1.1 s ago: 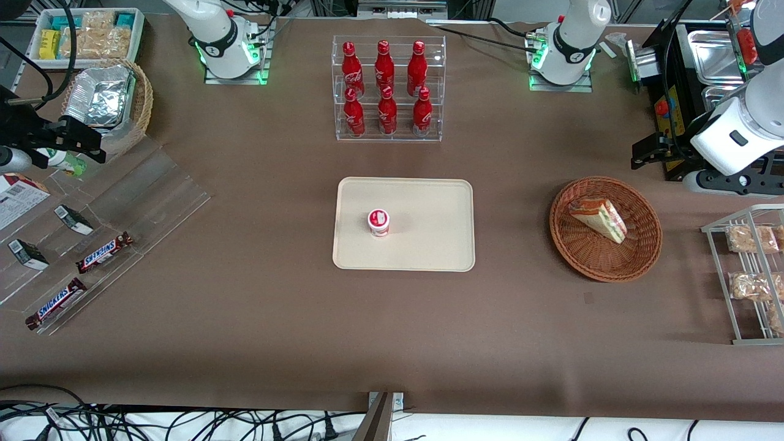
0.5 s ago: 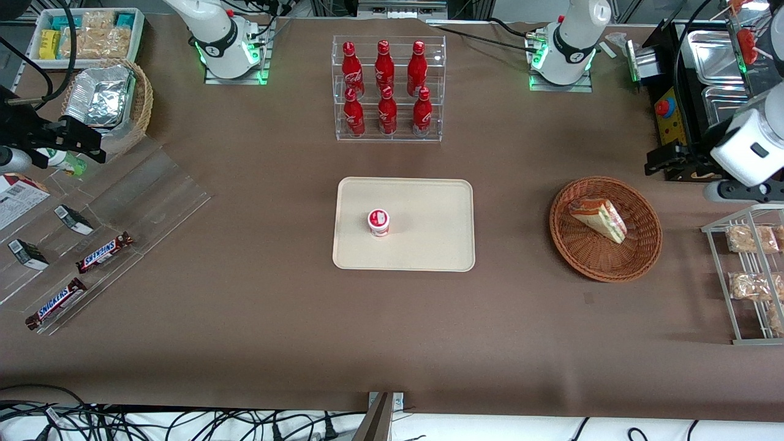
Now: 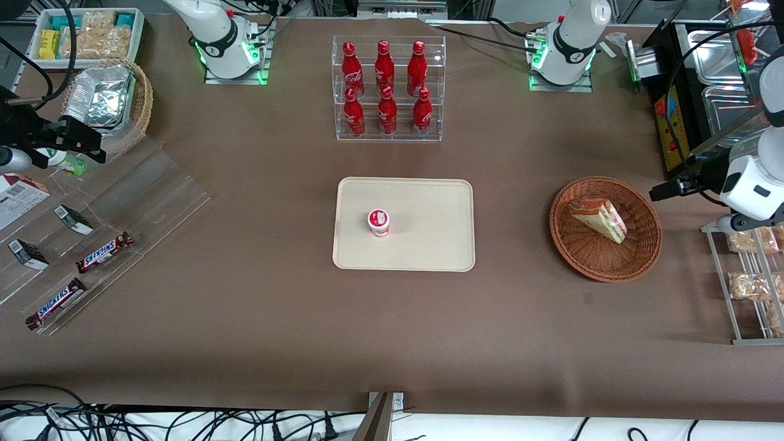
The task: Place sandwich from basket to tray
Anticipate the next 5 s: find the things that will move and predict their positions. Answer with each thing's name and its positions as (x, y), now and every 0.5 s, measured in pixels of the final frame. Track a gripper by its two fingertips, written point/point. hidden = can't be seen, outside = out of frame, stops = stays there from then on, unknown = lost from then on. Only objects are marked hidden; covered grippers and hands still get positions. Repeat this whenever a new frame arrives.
wrapped triangular sandwich: (600, 218) (600, 218) (600, 218) (600, 218) (600, 218) (600, 218) (621, 214) (648, 209) (625, 200) (556, 193) (493, 202)
gripper: (653, 196)/(694, 186) (629, 215)/(660, 195) (610, 219)/(633, 196) (597, 221)/(616, 199) (590, 225)/(607, 203) (592, 222)/(603, 209) (608, 219)/(613, 213) (643, 206)/(650, 201) (637, 192)/(645, 189) (560, 178)/(569, 178) (488, 180)/(496, 181)

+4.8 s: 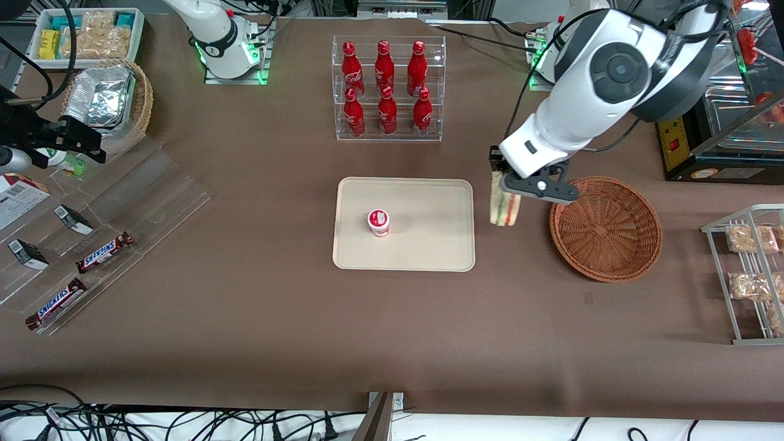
wrapped triangular sandwich: (505, 197) (470, 211) (451, 223) (443, 225) stops
gripper: (503, 176)/(512, 178) (466, 190)/(474, 192) (447, 210)/(454, 212) (441, 214)/(447, 215) (439, 213)/(446, 214) (429, 210)/(454, 213) (435, 215)/(469, 218) (474, 229)/(514, 222) (522, 235)/(564, 222) (548, 227)/(591, 214) (612, 203)/(659, 197)

